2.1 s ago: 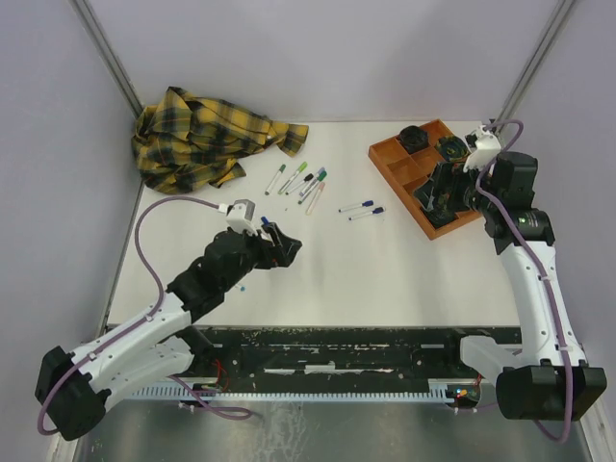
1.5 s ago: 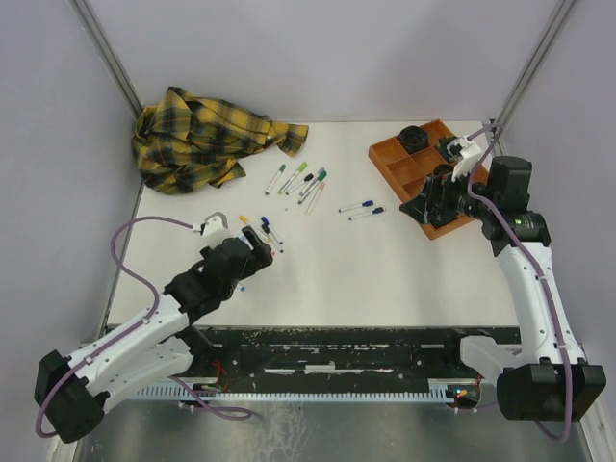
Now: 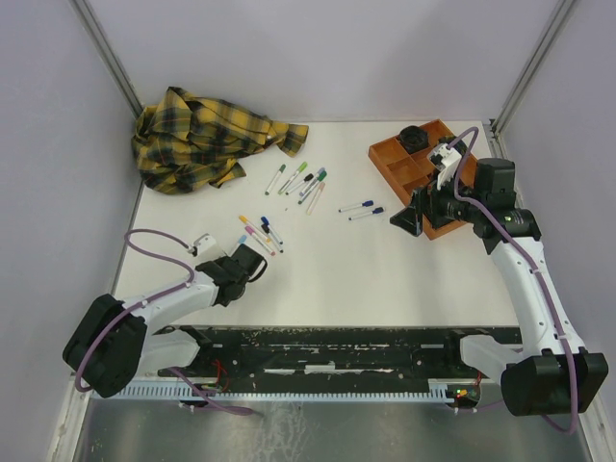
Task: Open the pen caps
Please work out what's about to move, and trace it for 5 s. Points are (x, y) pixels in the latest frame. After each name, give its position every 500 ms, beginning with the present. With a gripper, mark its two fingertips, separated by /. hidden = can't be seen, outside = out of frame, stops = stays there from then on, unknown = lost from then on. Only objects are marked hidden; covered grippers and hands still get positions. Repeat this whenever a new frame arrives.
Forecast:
white marker with blue end: hidden hidden (239, 258) (290, 232) (332, 235) (350, 229) stops
blue marker cap: hidden hidden (229, 242) (287, 211) (332, 214) (350, 208) stops
robot's left gripper: (223, 284)/(230, 279) (224, 285)/(226, 283) (227, 271)/(228, 270) (292, 235)/(293, 235) (333, 239)/(334, 240) (350, 234)/(351, 235) (354, 234)/(354, 235) (352, 239)/(359, 246) (361, 248)/(361, 248) (361, 246)/(361, 246) (354, 245)/(360, 251)
robot's right gripper: (392, 218)/(412, 202) (391, 219)/(411, 203) (387, 219)/(405, 203) (364, 227)/(372, 215) (357, 222)/(359, 207) (349, 226)/(349, 217) (347, 225)/(346, 222) (345, 225)/(345, 225) (345, 228)/(345, 224) (340, 236)/(341, 232) (339, 235)/(339, 234)

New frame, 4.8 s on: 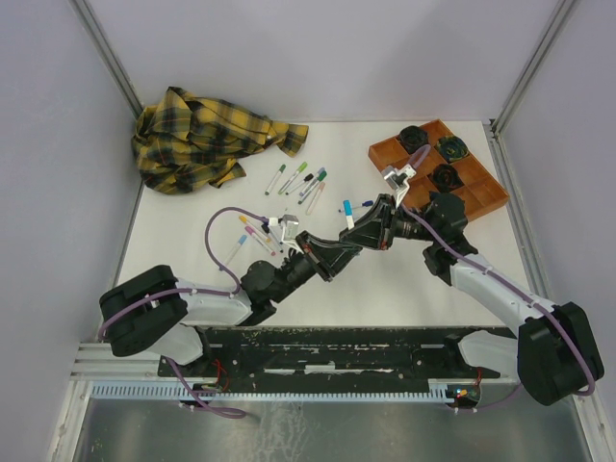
white marker with blue end: (350, 227) (350, 230) (350, 238) (350, 245) (349, 245) (341, 242) (341, 255) (348, 266) (344, 270) (340, 273) (338, 275)
blue marker cap: (347, 208) (344, 209) (341, 218) hidden hidden hidden hidden hidden hidden hidden hidden
robot's left gripper: (360, 244)/(360, 244) (331, 248)/(340, 259) (326, 206)/(331, 216) (344, 223)/(347, 226) (348, 224)/(348, 224) (313, 162)/(313, 163) (288, 173)/(288, 173) (306, 225)/(306, 225) (310, 235)/(310, 235) stops
robot's right gripper: (340, 235)/(340, 234) (339, 235)/(339, 233) (341, 251)/(341, 249) (340, 255)/(340, 253) (339, 256)/(339, 255) (329, 254)/(329, 252) (335, 259)/(336, 258) (349, 279)/(351, 278) (342, 282)/(344, 281) (339, 278)/(341, 277) (337, 278)/(342, 275)

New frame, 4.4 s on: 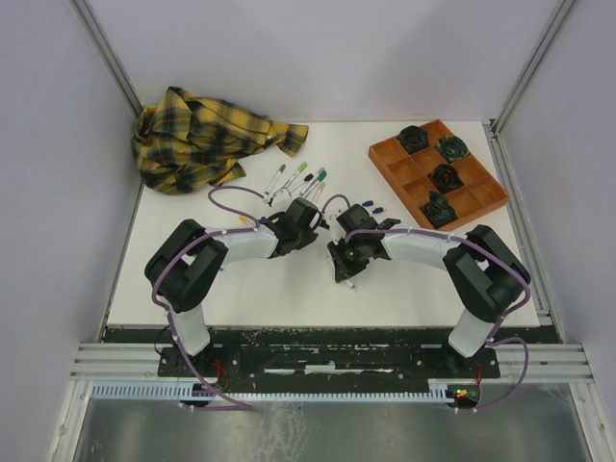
robot's left gripper: (308, 237)/(311, 235) (307, 237)/(314, 233) (301, 235)/(313, 228) (294, 230)/(305, 223) (261, 242)/(281, 239) (228, 243)/(252, 240) (225, 251)/(244, 247) (227, 249)/(239, 247) (233, 254)/(238, 252) (237, 261)/(242, 260) (237, 258)/(242, 256)
robot's right gripper: (339, 278)/(341, 277) (337, 278)/(342, 275) (337, 279)/(344, 275) (335, 275)/(342, 269) (343, 264)/(347, 255) (346, 265)/(350, 256) stops

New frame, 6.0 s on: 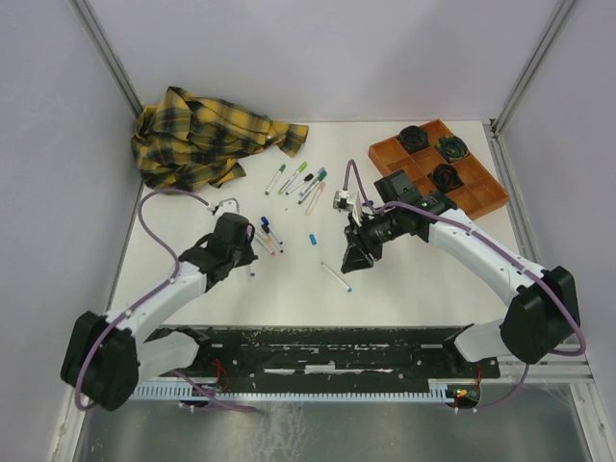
white marker with light blue end: (247, 255) (278, 247) (309, 239) (334, 232) (333, 230) (334, 234) (334, 237) (335, 238) (336, 239) (337, 245) (337, 244)
light blue marker cap: hidden hidden hidden (331, 211) (330, 210) (328, 214) (327, 218) (326, 219) (326, 221) stops
robot's left gripper: (249, 251)/(249, 251) (297, 238)/(297, 238) (325, 232)/(325, 232) (336, 230)/(336, 230) (335, 228)/(336, 229) (318, 220)/(329, 226) (341, 233)/(342, 234) (340, 230)/(340, 230) (340, 229)/(341, 230) (323, 221)/(326, 224) (330, 222)/(332, 224)
robot's right gripper: (342, 269)/(344, 261) (343, 258)/(344, 249) (336, 256)/(338, 248) (332, 249)/(333, 243) (331, 251)/(331, 251) (333, 254)/(333, 254) (335, 261)/(335, 261) (332, 255)/(332, 251) (331, 252)/(331, 251) (333, 258)/(333, 257) (334, 260)/(334, 259)

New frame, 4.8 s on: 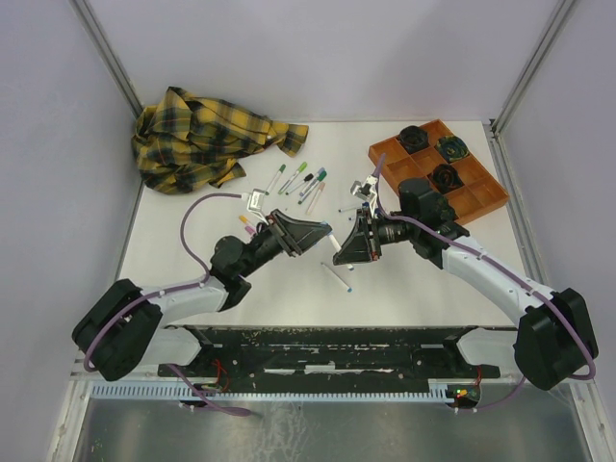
white marker with light blue end: (338, 245) (334, 240) (335, 239) (344, 246) (346, 264) (346, 266) (345, 270) stops
light blue marker cap: (327, 228) (321, 219) (307, 207) (278, 193) (269, 214) (272, 229) (288, 231) hidden hidden hidden hidden
robot's left gripper: (328, 224)/(330, 226) (333, 223)/(333, 223) (273, 148)/(273, 148) (276, 185)/(276, 185) (267, 208)/(267, 208) (270, 223)/(270, 223) (290, 225)/(290, 225) (316, 229)/(316, 229) (328, 229)/(328, 229) (320, 238)/(321, 237) (316, 238)/(323, 236)
robot's right gripper: (334, 260)/(334, 258) (334, 261)/(334, 260) (327, 259)/(327, 258) (343, 256)/(344, 255) (349, 274)/(350, 273) (348, 274)/(352, 272) (347, 276)/(352, 273) (346, 262)/(352, 257) (362, 244)/(370, 239) stops

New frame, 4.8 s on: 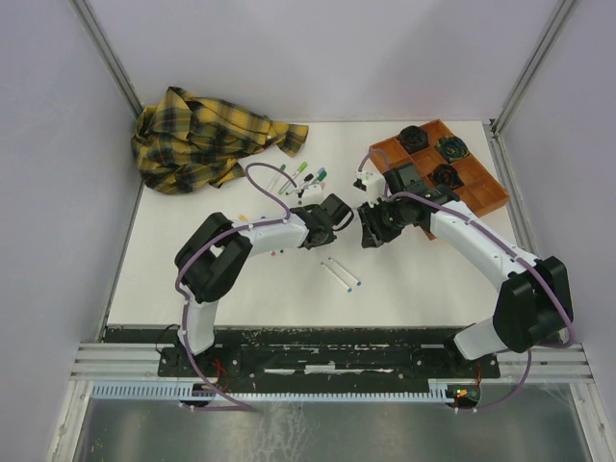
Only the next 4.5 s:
white marker with pink cap: (260, 241) (260, 241) hidden (260, 241) (260, 241) hidden (260, 241) (259, 245) (270, 239) (310, 231)
robot's left gripper: (318, 238)/(323, 236) (315, 233)/(321, 231) (280, 242)/(300, 238) (255, 242)/(274, 234) (258, 246)/(272, 240) (259, 247)/(269, 243) (258, 249)/(262, 248) (255, 251)/(256, 250) (269, 247)/(271, 246) (317, 239)/(318, 240)
robot's right gripper: (363, 244)/(371, 239) (362, 245)/(370, 240) (361, 250)/(367, 244) (361, 251)/(367, 244) (361, 251)/(367, 244) (361, 251)/(367, 244) (361, 251)/(367, 244) (360, 251)/(366, 245) (351, 251)/(355, 245) (353, 235)/(356, 229)

